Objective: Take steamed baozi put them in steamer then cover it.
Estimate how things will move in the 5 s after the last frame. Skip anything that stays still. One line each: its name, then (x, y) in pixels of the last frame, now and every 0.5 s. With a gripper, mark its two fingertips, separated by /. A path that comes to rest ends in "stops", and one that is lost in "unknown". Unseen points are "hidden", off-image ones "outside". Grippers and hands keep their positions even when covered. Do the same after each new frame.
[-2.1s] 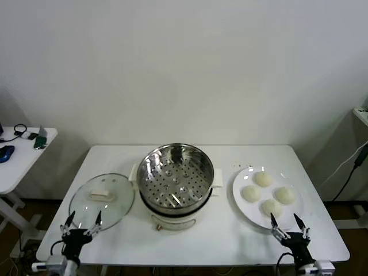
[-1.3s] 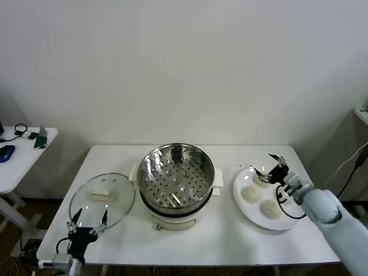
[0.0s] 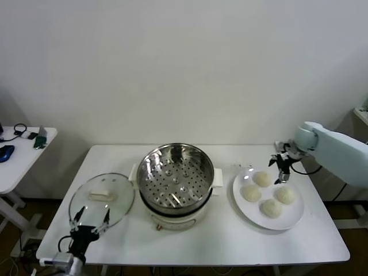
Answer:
white baozi: (263, 179) (263, 179) (263, 179) (262, 177) (238, 141) (216, 143) (194, 155) (177, 165) stops
robot's left gripper: (86, 206)/(110, 208) (85, 209)/(110, 211) (85, 209)/(109, 211) (85, 209)/(109, 211) (83, 207)/(108, 209) (83, 203)/(108, 205) (84, 202)/(109, 204) (85, 202)/(110, 204) (85, 201)/(110, 203) (88, 200)/(113, 203) (89, 198)/(114, 201)
robot's right gripper: (270, 168)/(275, 186) (266, 168)/(271, 185) (264, 171)/(269, 187) (262, 165)/(267, 179) (225, 126)/(237, 139) (179, 138)/(198, 144) (173, 158)/(191, 161) (170, 163)/(187, 165) (172, 156)/(193, 160) (219, 140)/(237, 155) (260, 166)/(270, 187)

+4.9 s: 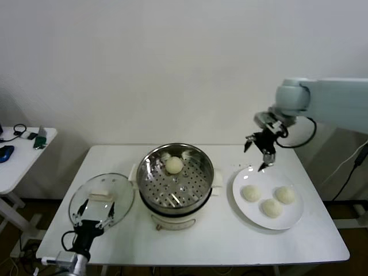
white baozi: (251, 193) (251, 193) (251, 193) (251, 193) (250, 190) (239, 151) (211, 153) (180, 165) (158, 177) stops
robot's right gripper: (256, 161)/(267, 181) (264, 177)/(271, 198) (257, 182)/(262, 201) (254, 185)/(257, 201) (254, 180)/(257, 194) (239, 137)/(242, 153) (185, 139)/(189, 156) (167, 160)/(172, 176) (159, 170)/(164, 184) (161, 161)/(168, 180) (218, 148)/(226, 168)

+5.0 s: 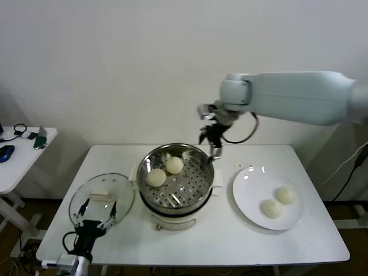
white baozi: (272, 208) (272, 208) (272, 208) (272, 208) (272, 208) (270, 195) (256, 166) (210, 149) (183, 186) (175, 200) (172, 199)
robot's left gripper: (90, 197)/(116, 200) (91, 198)/(117, 200) (91, 200)/(117, 203) (90, 201)/(116, 203) (90, 200)/(116, 203) (88, 200)/(115, 202) (88, 198)/(114, 200) (86, 197)/(113, 200) (84, 198)/(111, 200) stops
robot's right gripper: (218, 148)/(226, 168) (269, 176)/(277, 198) (277, 193)/(284, 214) (272, 197)/(277, 218) (272, 198)/(277, 218) (273, 197)/(278, 213) (252, 143)/(261, 159) (195, 150)/(213, 161) (175, 184)/(194, 188) (169, 197)/(187, 200) (163, 195)/(187, 198)

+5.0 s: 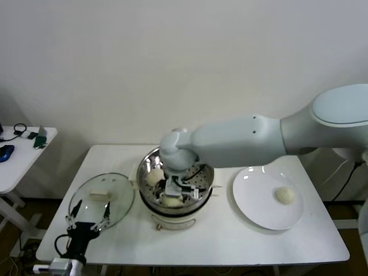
white baozi: (285, 195) (285, 195) (285, 195) (285, 195) (285, 195) (285, 195) (285, 194) (277, 179) (229, 159) (203, 161) (194, 174)
robot's right gripper: (163, 195)/(187, 198) (207, 152)/(229, 163) (274, 156)/(289, 175) (287, 174)/(298, 193) (291, 184)/(300, 203) (288, 187)/(296, 205) (287, 187)/(293, 202) (275, 169)/(281, 184) (224, 139)/(230, 157) (198, 157)/(205, 174) (196, 168)/(203, 184)

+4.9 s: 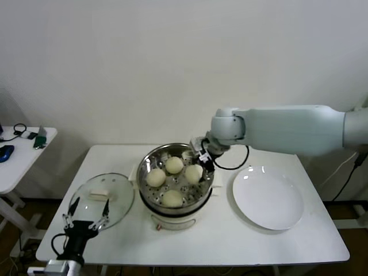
robot's left gripper: (80, 196)/(109, 198) (80, 195)/(108, 197) (81, 194)/(109, 196) (87, 191)/(114, 194) (86, 188)/(113, 191) (78, 188)/(106, 193) (65, 183)/(88, 194) (82, 188)/(91, 200) (90, 188)/(96, 200) (95, 182)/(101, 194) (97, 180)/(102, 192)
robot's right gripper: (196, 166)/(203, 183) (194, 169)/(202, 187) (196, 150)/(204, 170) (206, 108)/(200, 129) (244, 101)/(227, 115) (279, 132)/(258, 139) (294, 186)/(271, 187) (294, 211)/(270, 210) (295, 222)/(271, 220) (295, 226)/(271, 224) (296, 229)/(272, 226)

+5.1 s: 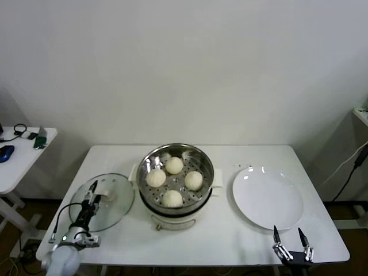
glass lid with white handle: (102, 202) (101, 203) (94, 197) (94, 181) (103, 162) (148, 164) (177, 171) (176, 175) stops
robot's left gripper: (97, 180)/(101, 191) (97, 184)/(98, 188) (94, 183)/(94, 184) (73, 161)/(74, 162) (90, 141)/(91, 142) (138, 142)/(139, 144) (170, 149)/(170, 150) (173, 153)/(173, 154) (172, 155)/(172, 156) (171, 154)/(172, 158) (169, 146)/(173, 161)
robot's right gripper: (296, 229)/(272, 227) (296, 229)/(271, 227) (295, 230)/(270, 228) (295, 229)/(270, 227) (294, 226)/(269, 224) (293, 222)/(268, 220) (294, 220)/(269, 219) stops

